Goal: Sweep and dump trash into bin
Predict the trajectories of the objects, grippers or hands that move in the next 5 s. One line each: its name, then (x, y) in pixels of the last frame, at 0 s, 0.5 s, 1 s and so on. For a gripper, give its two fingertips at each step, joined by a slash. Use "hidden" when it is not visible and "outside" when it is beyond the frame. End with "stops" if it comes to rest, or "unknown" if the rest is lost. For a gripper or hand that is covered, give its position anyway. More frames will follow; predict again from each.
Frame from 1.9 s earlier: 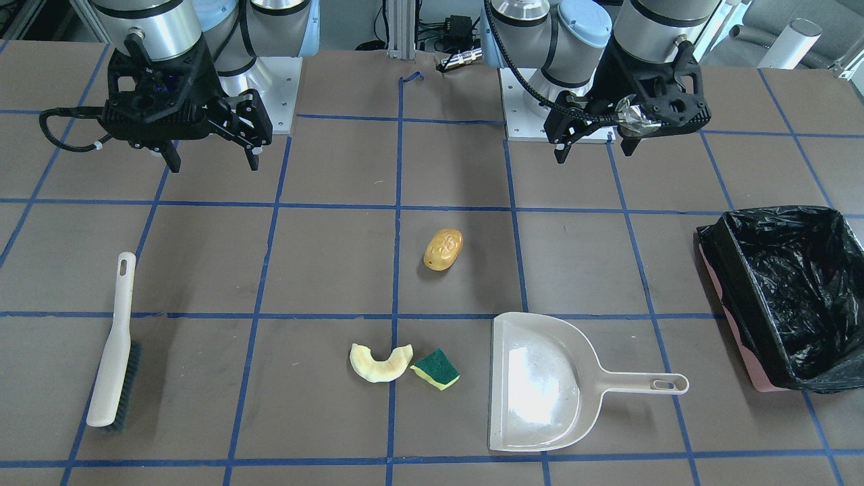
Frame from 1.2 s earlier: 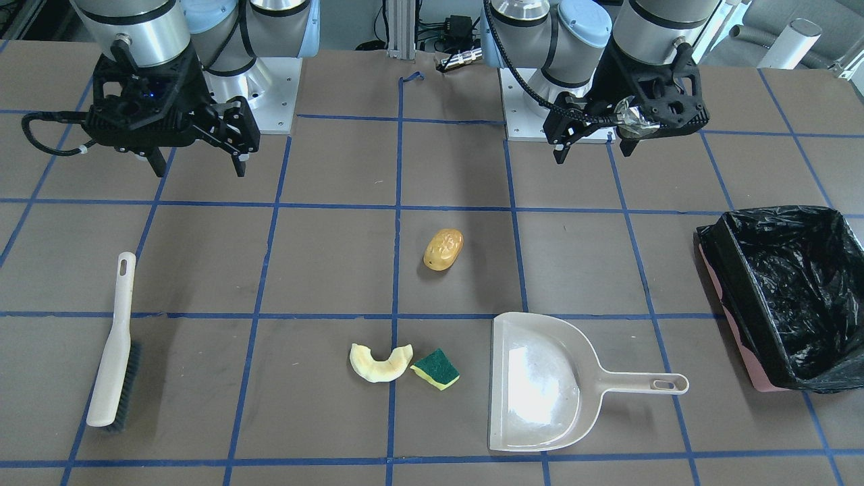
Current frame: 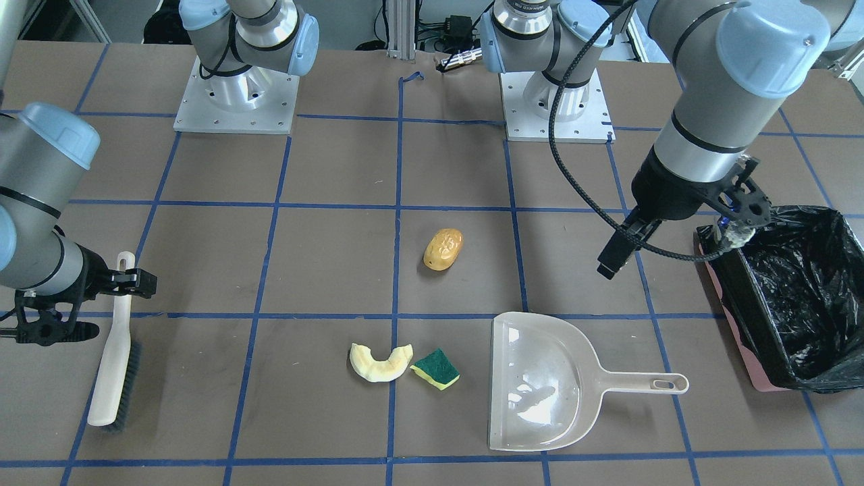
white hand brush: (115, 347) (115, 347) (106, 353) (95, 359) (94, 363) (153, 349) (245, 340) (295, 343) (341, 348) (387, 353) (442, 361)
pale yellow curved fruit slice: (381, 364) (381, 364) (381, 364) (381, 364) (381, 364) (381, 364) (381, 364) (395, 373) (410, 382) (425, 390) (469, 415)
green and yellow sponge: (435, 369) (435, 369) (435, 369) (435, 369) (435, 369) (435, 369) (435, 369) (446, 371) (458, 375) (470, 378) (496, 392)
robot's left gripper: (637, 239)/(605, 275) (651, 299)/(635, 343) (646, 347)/(637, 397) (638, 363)/(629, 413) (638, 368)/(632, 419) (636, 374)/(631, 420) (632, 389)/(630, 407) (647, 384)/(647, 402) (642, 381)/(645, 400) stops
robot's right gripper: (147, 294)/(95, 295) (151, 281)/(104, 283) (144, 282)/(110, 283) (134, 285)/(119, 285) (118, 294)/(101, 294) (185, 278)/(168, 277) (283, 260)/(267, 256) (353, 255)/(340, 250) (378, 258)/(365, 253) (414, 275)/(401, 271) (456, 285)/(443, 284)

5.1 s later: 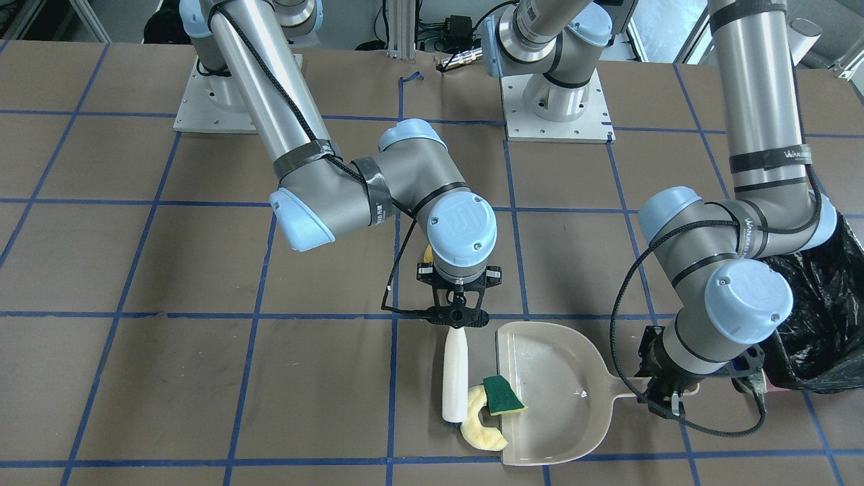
white hand brush: (455, 363) (474, 364) (492, 364) (488, 353) (417, 306) (394, 260) (371, 215) (374, 196) (403, 210) (443, 238) (478, 264)
white dustpan: (566, 392) (566, 392) (566, 393) (566, 392) (565, 380) (551, 336) (537, 291) (530, 271) stops
yellow-brown potato: (443, 248) (443, 248) (443, 248) (443, 248) (443, 248) (443, 248) (443, 248) (443, 248) (458, 249) (485, 249) (511, 250)
pale yellow curved fruit slice: (481, 421) (507, 423) (532, 424) (552, 423) (550, 410) (536, 364) (521, 319) (513, 298) stops
green and yellow sponge: (502, 396) (526, 401) (550, 407) (569, 410) (569, 397) (554, 352) (540, 308) (531, 287) stops
robot's left gripper: (638, 381)/(642, 400) (638, 381)/(641, 401) (638, 382)/(641, 401) (638, 382)/(641, 401) (639, 369)/(642, 388) (621, 321)/(623, 339) (602, 280)/(603, 296) (593, 262)/(594, 277) stops
robot's right gripper: (464, 285)/(451, 284) (501, 289)/(487, 289) (518, 291)/(504, 292) (495, 269)/(481, 270) (425, 217)/(409, 215) (378, 159)/(364, 157) (390, 140)/(377, 137) (411, 138)/(399, 134) (439, 153)/(428, 148) (471, 183)/(460, 179) (497, 195)/(485, 194)

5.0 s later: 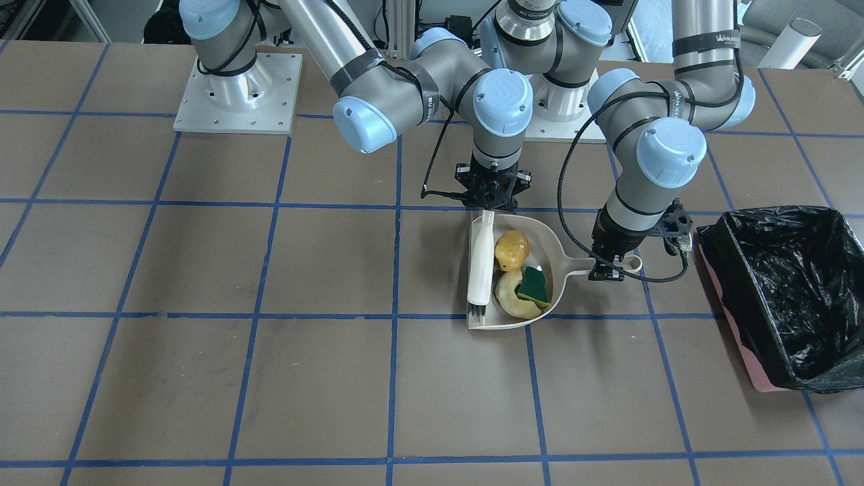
white hand brush: (481, 265) (433, 260) (386, 255) (338, 250) (235, 296) (129, 344) (98, 353) (91, 348) stops
white dustpan: (528, 270) (524, 274) (521, 279) (517, 283) (566, 287) (616, 291) (679, 280) (746, 265) (806, 253) (841, 252) (848, 264)
yellow-brown potato: (512, 250) (502, 252) (493, 255) (484, 258) (540, 258) (598, 259) (663, 250) (730, 237) (794, 227) (835, 225) (821, 232)
pale yellow curved fruit slice: (516, 296) (513, 299) (509, 303) (506, 306) (559, 313) (614, 320) (676, 308) (741, 291) (799, 277) (837, 272) (843, 278)
green and yellow sponge: (533, 286) (531, 290) (529, 294) (527, 298) (579, 303) (633, 308) (696, 298) (761, 284) (820, 271) (855, 266) hidden
robot's left gripper: (591, 264)/(592, 279) (591, 265)/(592, 280) (592, 266)/(593, 281) (584, 272)/(587, 287) (605, 275)/(610, 293) (679, 283)/(687, 301) (755, 278)/(764, 295) (835, 264)/(843, 280) outside outside outside
robot's right gripper: (496, 195)/(484, 193) (506, 196)/(493, 195) (471, 177)/(458, 175) (363, 164)/(348, 163) (234, 197)/(217, 196) (149, 270)/(132, 270) (109, 298)/(92, 298) (111, 290)/(95, 290) (110, 278)/(94, 278) stops

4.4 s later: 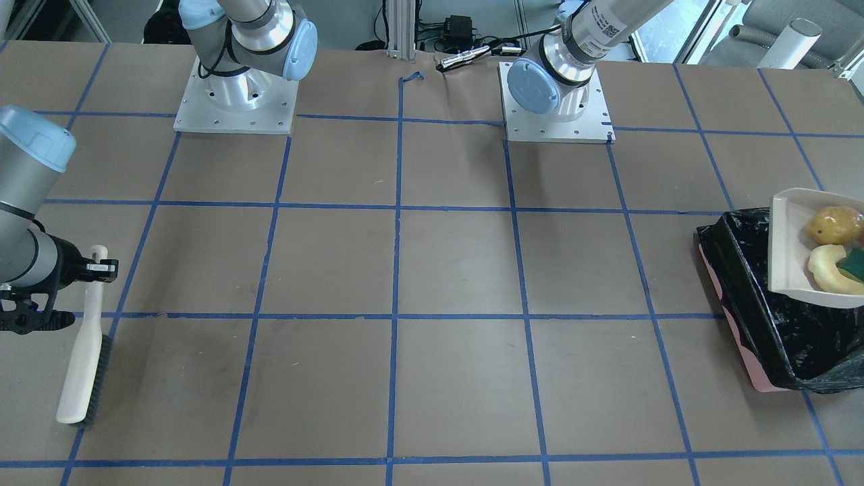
white dustpan: (840, 250) (847, 262) (855, 274) (859, 282) (859, 289) (860, 303) (858, 303) (851, 287) (827, 281) (752, 303) (678, 325)
yellow-brown potato: (837, 224) (823, 231) (809, 238) (783, 247) (751, 257) stops
pale yellow curved fruit slice: (836, 271) (842, 277) (849, 282) (818, 285) (760, 285) (760, 285) (760, 285) (760, 285) (760, 285) hidden hidden
green and yellow sponge: (855, 266) hidden hidden hidden (852, 287) (819, 301) (802, 309) hidden hidden hidden hidden
robot's left gripper: outside outside outside outside outside outside outside outside outside outside (777, 325)/(778, 344)
robot's right gripper: (108, 277)/(92, 277) (110, 278)/(94, 278) (123, 278)/(84, 278) (125, 280)/(80, 279) (93, 263)/(34, 261) (71, 210)/outside (205, 185)/(129, 177) (256, 172)/(186, 167) (266, 167)/(196, 166) (256, 171)/(183, 168) (252, 171)/(179, 167)

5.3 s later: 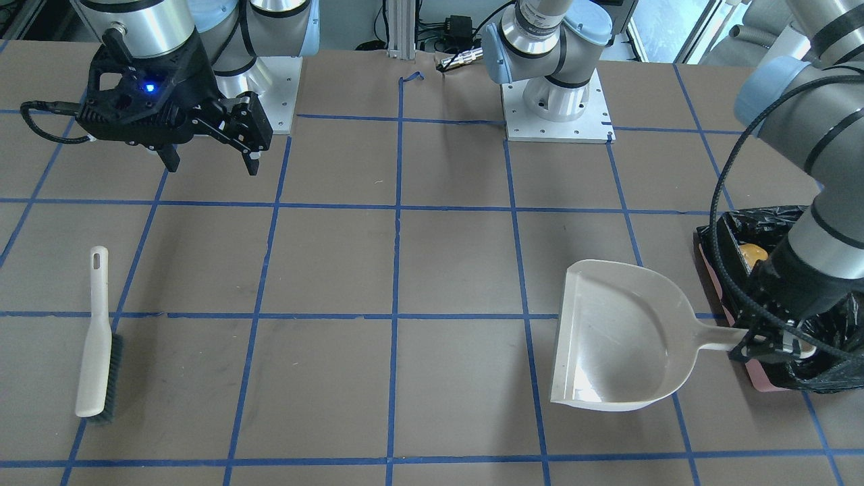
white dustpan: (640, 336) (606, 352) (572, 368) (563, 372) (562, 373) (565, 387) (566, 394) (565, 390) (564, 387) stops
robot's left gripper: (736, 339)/(739, 359) (672, 360)/(675, 381) (644, 370)/(646, 390) (638, 373)/(638, 392) (637, 379)/(636, 398) (642, 391)/(642, 411) (642, 397)/(644, 417) (640, 392)/(641, 411) stops

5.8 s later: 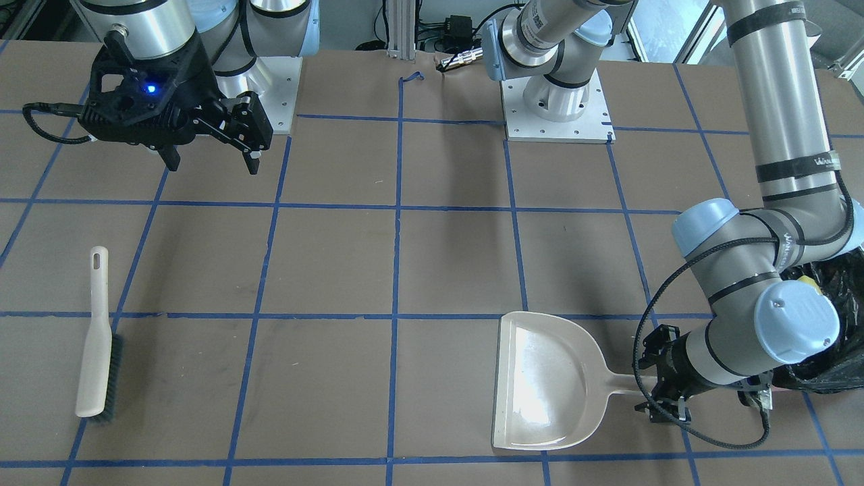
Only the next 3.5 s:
robot's left gripper: (635, 373)/(637, 405) (644, 363)/(648, 414) (673, 344)/(661, 394) (698, 314)/(661, 347) (695, 256)/(647, 277) (688, 217)/(633, 233) (671, 198)/(609, 211) (655, 173)/(592, 182)
robot's right gripper: (253, 170)/(179, 167) (253, 170)/(180, 166) (253, 169)/(180, 166) (248, 169)/(175, 166) (249, 154)/(174, 152) (247, 143)/(170, 144) (253, 143)/(177, 147) (256, 145)/(181, 149)

